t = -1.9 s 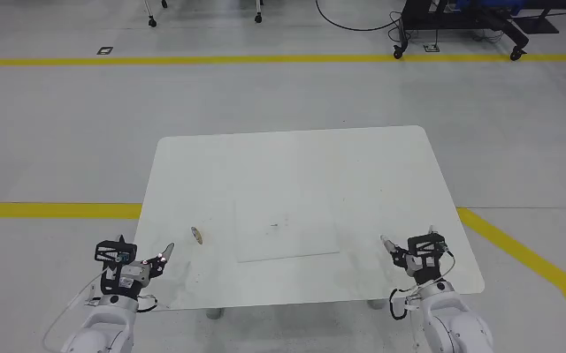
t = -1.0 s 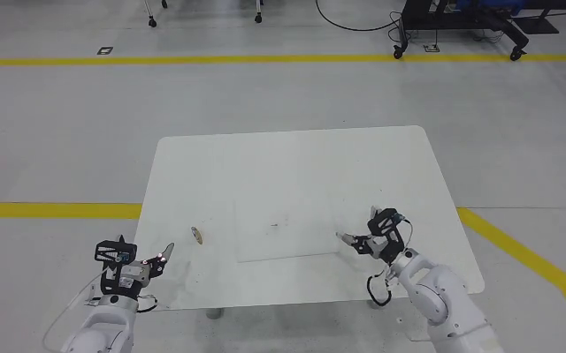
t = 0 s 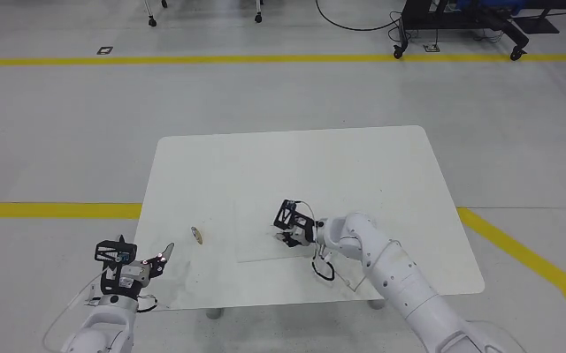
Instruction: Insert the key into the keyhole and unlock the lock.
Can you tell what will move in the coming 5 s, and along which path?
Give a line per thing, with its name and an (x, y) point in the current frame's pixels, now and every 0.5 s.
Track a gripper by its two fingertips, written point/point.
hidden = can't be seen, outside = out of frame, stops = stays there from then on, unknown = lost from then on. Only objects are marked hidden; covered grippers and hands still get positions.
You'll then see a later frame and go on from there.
small silver key: (275, 225) hidden hidden (302, 221) (299, 224) (296, 228) (291, 226) (293, 228) (291, 232) (289, 236) (287, 236)
robot's left gripper: (118, 238)/(175, 246) (118, 238)/(175, 246) (118, 238)/(175, 246) (112, 237)/(172, 245) (212, 261)/(229, 292) (229, 283)/(235, 310) (249, 261)/(249, 288) (268, 252)/(268, 265) (286, 250)/(289, 260) (290, 249)/(291, 254) (287, 247)/(288, 248)
robot's right gripper: (272, 239)/(279, 221) (268, 224)/(269, 224) (291, 216)/(291, 216) (304, 220)/(304, 220) (304, 220)/(304, 220) (298, 227)/(299, 226) (294, 222)/(294, 222) (296, 224)/(295, 223) (295, 228)/(295, 227) (292, 233)/(292, 232) (291, 234)/(291, 234)

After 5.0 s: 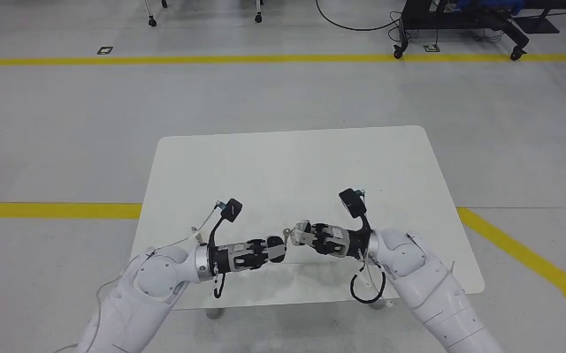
small silver key: (287, 236) (280, 252) (274, 269) (277, 273) (280, 271) (280, 271) (285, 257) (317, 220) stops
robot's left gripper: (287, 247)/(288, 248) (269, 270)/(270, 270) (267, 283)/(268, 283) (275, 283)/(275, 283) (275, 280)/(275, 281) (273, 276)/(273, 276) (264, 266)/(270, 278) (243, 272)/(245, 287) (243, 272)/(245, 287) (223, 257)/(233, 272) (181, 239)/(214, 236)
robot's right gripper: (291, 234)/(291, 234) (300, 248)/(297, 229) (283, 265)/(284, 245) (279, 272)/(278, 257) (279, 271)/(279, 270) (281, 272)/(281, 271) (288, 259)/(288, 259) (321, 223)/(321, 223) stops

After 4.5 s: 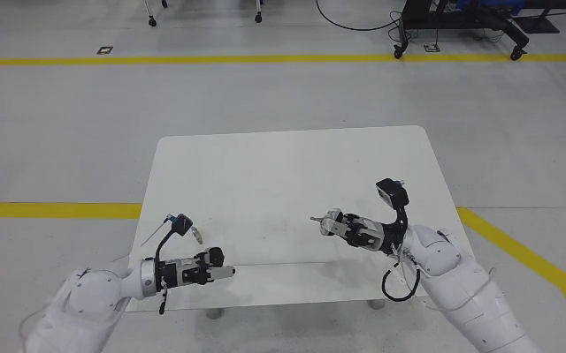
brass padlock: (197, 236) hidden hidden hidden (200, 238) (207, 236) (212, 233) (213, 234) (218, 234) (226, 232) (239, 229)
robot's left gripper: (223, 257)/(233, 272) (181, 239)/(214, 236) (183, 230)/(209, 225) (188, 230)/(210, 226) (196, 227)/(197, 227) (207, 228)/(208, 228) (214, 228)/(215, 228) (207, 228)/(219, 232) (213, 233)/(213, 233) (235, 229)/(236, 229) (250, 220)/(250, 220)

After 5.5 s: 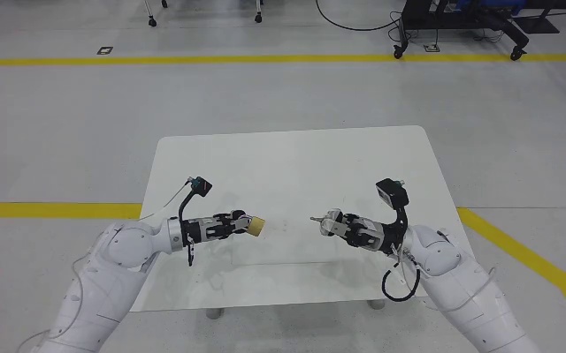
small silver key: (317, 220) (315, 216) (313, 212) (315, 201) (320, 183) (312, 166) (304, 164) (296, 176) (305, 179) (327, 175) (318, 181)
brass padlock: (252, 225) (252, 225) (252, 225) (260, 217) (273, 205) (288, 198) (293, 193) (290, 196) (285, 202) (280, 207) (281, 201)
robot's left gripper: (250, 220)/(250, 220) (250, 220)/(250, 220) (250, 220)/(250, 220) (266, 208)/(266, 208) (271, 200)/(271, 200) (285, 191)/(285, 191) (291, 187)/(291, 187) (292, 183)/(292, 183) (286, 188)/(286, 187) (289, 200)/(289, 200) (289, 193)/(289, 193)
robot's right gripper: (321, 223)/(321, 223) (314, 219)/(314, 219) (316, 214)/(316, 214) (318, 200)/(318, 200) (323, 187)/(323, 186) (318, 162)/(318, 162) (307, 168)/(307, 168) (300, 178)/(299, 178) (314, 177)/(313, 177) (334, 180)/(334, 180) (322, 186)/(321, 186)

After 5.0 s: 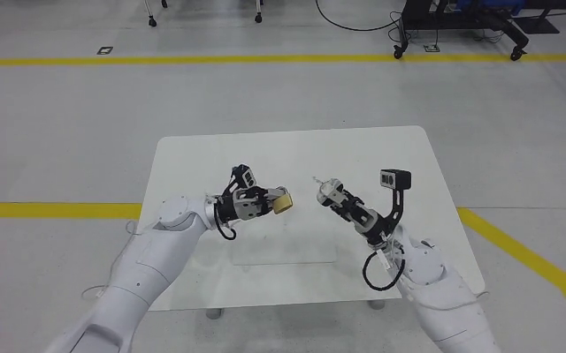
small silver key: (318, 181) (303, 195) (302, 193) (309, 208) (310, 216) (307, 217) (304, 219) (302, 221) (300, 221) (301, 222) (306, 224)
brass padlock: (281, 201) (279, 195) (279, 192) (283, 201) (286, 205) (288, 207) (289, 208) (291, 210) (291, 210) (290, 206) (289, 202)
robot's left gripper: (289, 193)/(289, 193) (286, 189)/(285, 189) (285, 187)/(285, 186) (288, 196)/(288, 195) (291, 198)/(291, 197) (294, 200)/(294, 200) (294, 203)/(294, 203) (294, 207)/(294, 206) (295, 208)/(295, 208) (294, 205)/(294, 204) (289, 199)/(289, 198)
robot's right gripper: (322, 186)/(321, 186) (306, 200)/(306, 199) (304, 198)/(305, 197) (305, 210)/(306, 210) (307, 222)/(307, 221) (306, 223)/(306, 222) (305, 222)/(305, 222) (305, 221)/(305, 220) (305, 221)/(305, 221) (303, 221)/(303, 221) (310, 225)/(310, 224)

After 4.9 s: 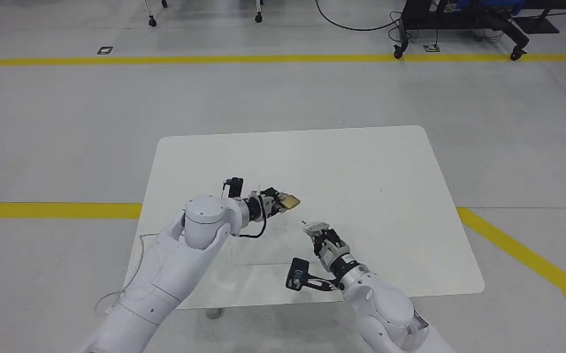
small silver key: (306, 224) (308, 223) (309, 223) (309, 226) (307, 227) (306, 219) (297, 192) (297, 191) (297, 203) (302, 210) (307, 215)
brass padlock: (288, 201) (293, 208) (298, 214) (300, 216) (300, 218) (296, 211) (287, 184) (287, 182) (288, 193) (294, 199) (298, 204)
robot's left gripper: (288, 197)/(288, 197) (296, 208)/(296, 208) (297, 211)/(297, 210) (298, 212)/(298, 212) (299, 214)/(300, 214) (296, 207)/(296, 207) (286, 177)/(286, 177) (286, 175)/(286, 175) (290, 186)/(290, 185) (297, 192)/(297, 192) (302, 197)/(302, 197)
robot's right gripper: (309, 225)/(309, 224) (313, 224)/(313, 223) (312, 224)/(312, 224) (313, 225)/(313, 224) (309, 227)/(310, 226) (307, 245)/(318, 212) (316, 255)/(348, 203) (313, 265)/(340, 208) (300, 262)/(303, 233) (305, 234)/(305, 234) (305, 224)/(305, 223)

